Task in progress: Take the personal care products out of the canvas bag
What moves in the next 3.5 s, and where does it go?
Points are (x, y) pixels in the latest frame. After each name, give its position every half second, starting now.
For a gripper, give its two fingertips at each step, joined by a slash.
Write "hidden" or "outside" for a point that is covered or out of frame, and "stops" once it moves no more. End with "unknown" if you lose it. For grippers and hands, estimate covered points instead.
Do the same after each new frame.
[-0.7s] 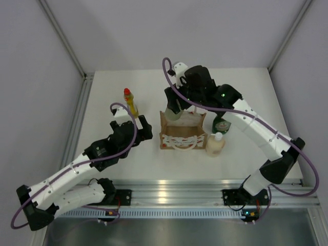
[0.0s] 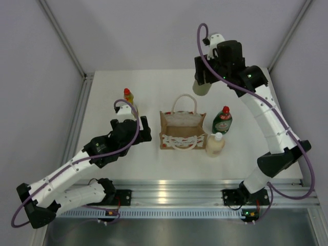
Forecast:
pale green bottle with white cap: (204, 81) (233, 88) (245, 99) (245, 109) stops
robot's left gripper: (130, 131)/(149, 129) (131, 132)/(150, 132) (132, 136)/(151, 137) (132, 136)/(151, 138) (133, 136)/(152, 138) (130, 130)/(150, 128) (102, 122)/(122, 115) (89, 132)/(110, 126)
robot's right gripper: (195, 77)/(210, 72) (231, 76)/(246, 76) (243, 97)/(256, 100) (241, 105)/(253, 110) (240, 100)/(257, 106) (242, 90)/(263, 95) (239, 116)/(263, 116) (251, 128)/(276, 129)

